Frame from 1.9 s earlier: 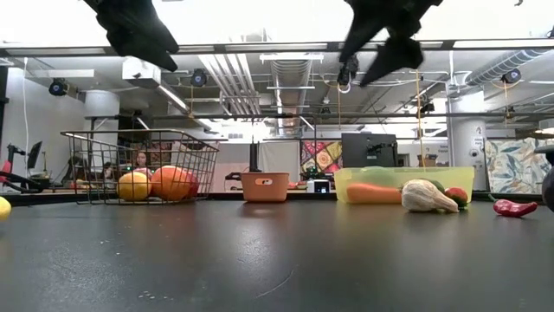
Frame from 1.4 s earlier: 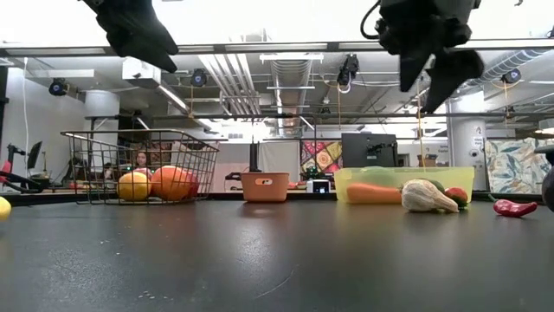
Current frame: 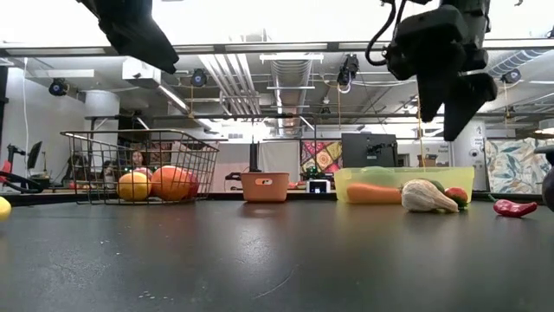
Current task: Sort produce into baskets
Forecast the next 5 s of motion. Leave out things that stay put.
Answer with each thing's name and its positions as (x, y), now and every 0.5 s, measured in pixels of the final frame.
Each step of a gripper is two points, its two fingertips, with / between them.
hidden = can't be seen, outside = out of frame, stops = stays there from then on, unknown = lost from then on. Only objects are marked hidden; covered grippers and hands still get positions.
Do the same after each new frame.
white garlic bulb: (426, 197) (426, 197) (426, 197) (423, 197) (418, 197) (402, 183) (354, 136) (342, 121) (382, 141) (416, 158) hidden
left gripper: (178, 59)/(174, 72) (176, 64)/(172, 76) (176, 69)/(172, 79) (176, 72)/(171, 81) (175, 76)/(169, 84) stops
right gripper: (426, 121)/(448, 140) (460, 188)/(455, 175) (450, 211)/(449, 199) (442, 215)/(443, 205) (442, 215)/(442, 206) (428, 200)/(428, 193) (374, 152)/(376, 146) (355, 132)/(360, 128) (393, 150)/(397, 145) (426, 167)/(431, 163) (422, 176)/(430, 172)

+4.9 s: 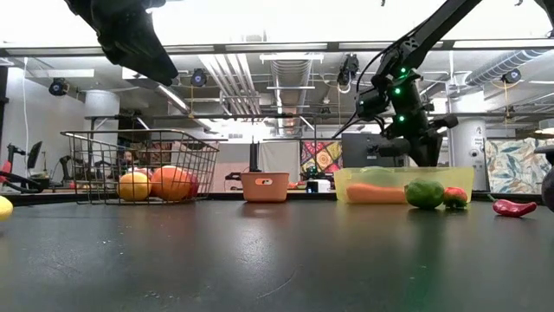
long red pepper: hidden hidden hidden hidden hidden hidden hidden hidden hidden (10, 121) (105, 62)
left gripper: (177, 74)/(171, 84) (170, 71)/(162, 92) (78, 98)/(82, 93) outside outside outside outside outside outside outside (109, 48)/(114, 47)
right gripper: (425, 178)/(432, 174) (410, 171)/(423, 166) (390, 151)/(402, 146) (376, 133)/(388, 129) (365, 123)/(379, 122) (356, 120)/(372, 120) (355, 120)/(373, 120) (355, 120)/(373, 120) (354, 120)/(372, 119) (353, 120)/(370, 119) (331, 93)/(344, 99)

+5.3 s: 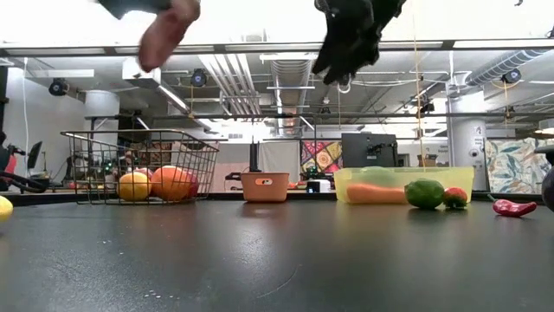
long red pepper: (168, 34) (228, 20) (269, 22) (270, 24) (276, 32) (313, 64) (350, 98) (402, 140) hidden hidden hidden
left gripper: (177, 7)/(171, 17) outside (274, 0)/(265, 0) (273, 0)/(264, 2) (263, 7)/(256, 9) (227, 43)/(222, 51) (193, 77)/(191, 91) stops
right gripper: (314, 72)/(325, 83) (270, 27)/(276, 54) (263, 13)/(272, 41) (264, 20)/(272, 37) (272, 33)/(279, 40) (315, 70)/(322, 70) (359, 109)/(365, 102) (408, 149)/(415, 144) (417, 171)/(426, 166) (411, 167)/(424, 160) (396, 138)/(409, 134)

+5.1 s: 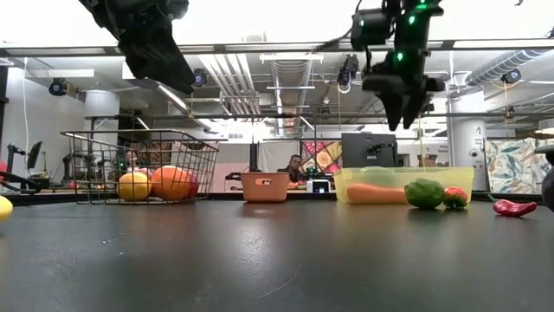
green lime: (425, 193) (425, 193) (425, 193) (425, 193) (417, 187) (382, 153) (321, 90) (272, 38) (271, 32) (270, 25) (270, 21)
left gripper: (195, 81)/(191, 94) (195, 81)/(191, 94) (196, 84)/(192, 97) (200, 89)/(195, 100) (208, 86)/(202, 96) (217, 73)/(214, 86) (226, 49)/(226, 68) (236, 28)/(238, 53) (253, 16)/(252, 43) (277, 16)/(272, 41) (283, 23)/(276, 35)
right gripper: (392, 131)/(406, 128) (391, 126)/(405, 127) (404, 150)/(419, 149) (416, 189)/(429, 181) (407, 198)/(419, 188) (373, 158)/(385, 154) (313, 83)/(325, 91) (265, 22)/(277, 41) (263, 17)/(276, 36) (262, 9)/(276, 31) (263, 6)/(276, 27)

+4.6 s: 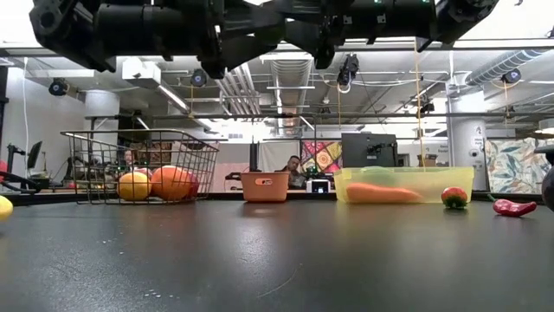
green lime: (270, 23) (270, 21) (264, 25) (229, 42) (180, 70) (153, 103) (130, 136) (120, 155) (106, 188) stops
left gripper: (282, 16)/(276, 41) (283, 24)/(276, 34) (275, 30)/(269, 38) (238, 48)/(232, 54) (185, 77)/(183, 78) (148, 111)/(155, 107) (122, 144)/(134, 139) (115, 154)/(130, 149) (119, 147)/(139, 141) (144, 107)/(153, 101) (162, 72)/(169, 64)
right gripper: (262, 7)/(276, 29) (263, 5)/(276, 27) (264, 1)/(276, 34) (269, 6)/(278, 35) (275, 16)/(287, 39) (277, 22)/(290, 44) (281, 29)/(292, 50) (282, 32)/(295, 53) (290, 38)/(304, 60) (330, 70)/(348, 89) (385, 93)/(404, 105)

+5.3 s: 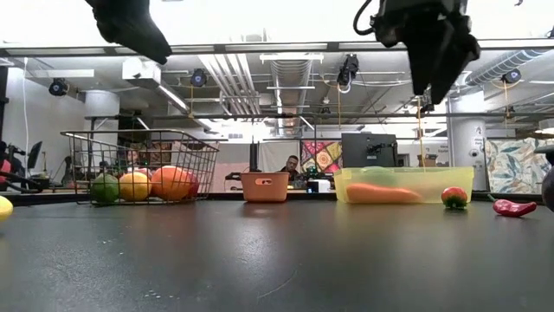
small red chili pepper: (514, 208) (514, 208) (514, 208) (515, 206) (515, 205) (496, 196) (394, 152) (303, 108) (281, 125) (266, 139) (263, 145)
left gripper: (164, 63)/(171, 54) (164, 68)/(170, 58) (167, 80)/(172, 73) (168, 80)/(173, 74) (170, 81)/(175, 75) (171, 83)/(176, 77) (169, 90)/(175, 86) (154, 101)/(159, 97) (134, 108)/(138, 104) (117, 111)/(122, 108) (97, 111)/(103, 108)
right gripper: (418, 95)/(435, 104) (490, 129)/(508, 132) (494, 192)/(514, 192) (493, 199)/(510, 195) (492, 205)/(506, 199) (473, 202)/(483, 194) (380, 154)/(387, 150) (294, 106)/(299, 105) (275, 122)/(280, 121) (262, 136)/(267, 135) (259, 142)/(265, 141)

